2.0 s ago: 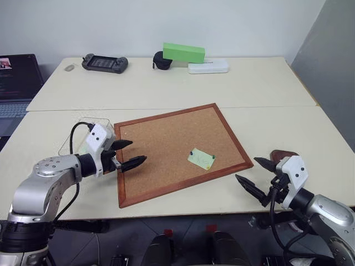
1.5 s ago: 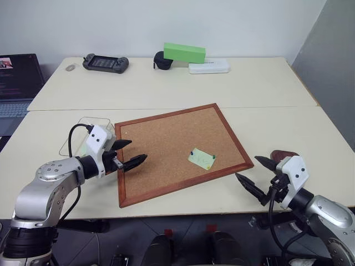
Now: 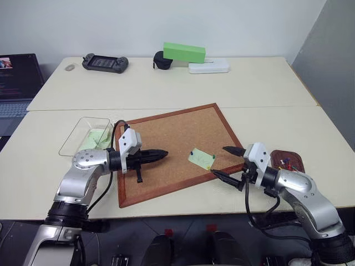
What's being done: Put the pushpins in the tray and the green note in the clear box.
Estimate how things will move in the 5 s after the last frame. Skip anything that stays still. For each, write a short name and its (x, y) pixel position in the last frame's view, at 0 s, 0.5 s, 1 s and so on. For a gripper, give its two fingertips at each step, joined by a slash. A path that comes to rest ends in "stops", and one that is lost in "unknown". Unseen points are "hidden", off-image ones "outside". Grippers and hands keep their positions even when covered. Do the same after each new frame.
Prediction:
blue pushpin: (191, 154) (191, 154) (190, 155) (188, 155) (188, 155) (187, 151) (186, 148) (198, 143) hidden hidden hidden
left gripper: (168, 152)/(168, 154) (172, 164)/(172, 166) (171, 165)/(171, 167) (169, 166)/(169, 167) (169, 166)/(169, 167) (170, 165)/(170, 167) (171, 165)/(171, 166) stops
right gripper: (222, 147)/(210, 170) (216, 146)/(204, 164) (202, 143)/(191, 162) (197, 144)/(186, 161) (190, 147)/(185, 155) (188, 146)/(185, 151) (186, 145)/(184, 148) (197, 141)/(196, 143) (268, 145)/(267, 147) (288, 153)/(287, 155) (286, 155)/(285, 156)

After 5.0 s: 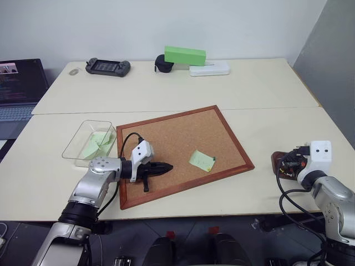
right gripper: (286, 155)/(285, 156) (291, 152)/(277, 157) (252, 146)/(236, 161) (224, 147)/(211, 163) (216, 153)/(207, 164) (210, 156)/(208, 159) (210, 156)/(209, 158) (219, 141)/(218, 143) (283, 149)/(281, 151) (291, 155)/(289, 156) (291, 153)/(281, 156)

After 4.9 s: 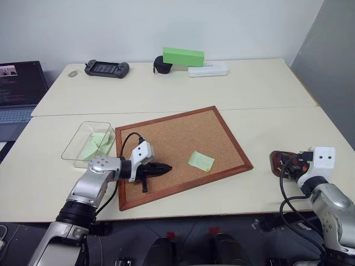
green paper note: (201, 161) (201, 161) (201, 161) (201, 161) (201, 161) (201, 161) (199, 162) (201, 158) (205, 150) (195, 149) (185, 149)
left gripper: (172, 167)/(172, 168) (172, 167)/(172, 168) (172, 167)/(172, 168) (172, 167)/(172, 168) (172, 167)/(172, 169) (171, 167)/(171, 169) (171, 167)/(171, 168) (171, 167)/(171, 169) (175, 152)/(178, 163) (183, 147)/(186, 161) (191, 142)/(194, 158)
right gripper: (292, 154)/(282, 156) (289, 148)/(280, 160) (273, 147)/(254, 156) (233, 155)/(220, 170) (208, 161)/(199, 178) (204, 162)/(199, 170) (203, 167)/(202, 168) (206, 156)/(205, 157) (210, 146)/(210, 148) (201, 145)/(200, 147) (192, 144)/(191, 146)

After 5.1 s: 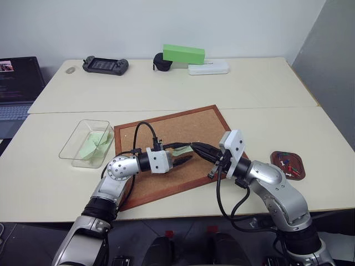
green paper note: (184, 149) (185, 152) (185, 155) (189, 156) (194, 157) (200, 158) (198, 155) (196, 150) (170, 141) (136, 138) (102, 136)
left gripper: (191, 144)/(193, 156) (191, 149)/(191, 151) (190, 152)/(189, 155) (193, 154)/(192, 157) (197, 157)/(198, 159) (202, 160)/(204, 162) (201, 157)/(202, 158) (199, 152)/(201, 154) (170, 138)/(172, 142) (132, 128)/(134, 137) (93, 118)/(95, 131)
right gripper: (191, 144)/(190, 146) (192, 144)/(191, 146) (194, 143)/(193, 145) (219, 146)/(218, 148) (250, 150)/(248, 152) (280, 154)/(278, 155) (277, 150)/(266, 156) (270, 146)/(250, 156) (248, 143)/(230, 160) (233, 141)/(218, 162) (219, 139)/(206, 165)

